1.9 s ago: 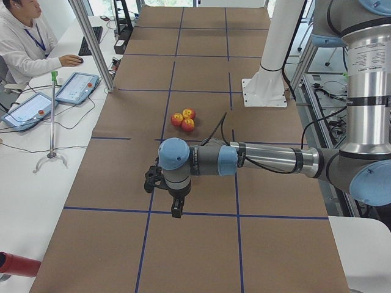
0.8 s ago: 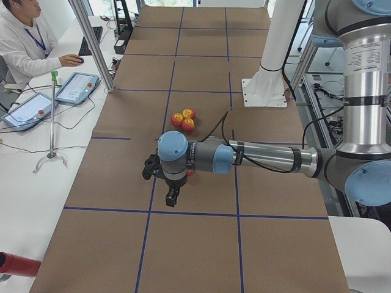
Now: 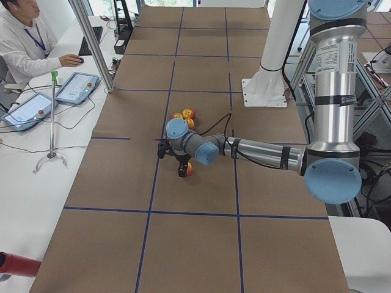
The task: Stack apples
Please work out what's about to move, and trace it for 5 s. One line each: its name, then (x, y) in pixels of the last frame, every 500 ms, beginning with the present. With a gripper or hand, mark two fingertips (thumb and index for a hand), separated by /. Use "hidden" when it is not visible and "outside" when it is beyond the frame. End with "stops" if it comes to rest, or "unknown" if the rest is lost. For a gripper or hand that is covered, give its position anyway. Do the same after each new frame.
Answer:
red-yellow apple: (186, 169) (186, 169) (186, 169) (185, 166) (184, 151) (183, 137) (182, 125) (183, 120) (184, 115) stops
robot gripper: (182, 177)/(184, 170) (181, 176)/(184, 169) (181, 177)/(183, 170) (180, 174)/(183, 167) (181, 159)/(183, 152) (181, 145)/(183, 138) (182, 132)/(183, 125) (183, 127)/(184, 120) (184, 121)/(185, 115) stops
human hand on the left: (78, 58)/(83, 60) (76, 57)/(81, 59) (76, 57)/(81, 59) (73, 54)/(77, 55) (61, 41)/(64, 40) (48, 28)/(51, 25) (38, 19)/(41, 14) (38, 20)/(42, 15) stops

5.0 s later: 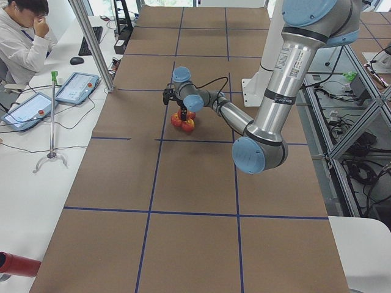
robot gripper: (184, 120)/(185, 114) (184, 120)/(185, 114) (185, 118)/(186, 112) (181, 146)/(183, 139) (175, 182)/(178, 174) (172, 209)/(176, 199) (175, 214)/(178, 204) (177, 216)/(180, 207) (175, 214)/(178, 204) stops
human hand on the left: (38, 21)/(43, 17) (38, 21)/(43, 18) (37, 20)/(43, 17) (36, 20)/(40, 16) (34, 19)/(37, 15) (31, 19)/(34, 15) (28, 20)/(31, 15) (27, 21)/(31, 16) (32, 24)/(38, 20) (37, 27)/(44, 24) (38, 25)/(47, 22)

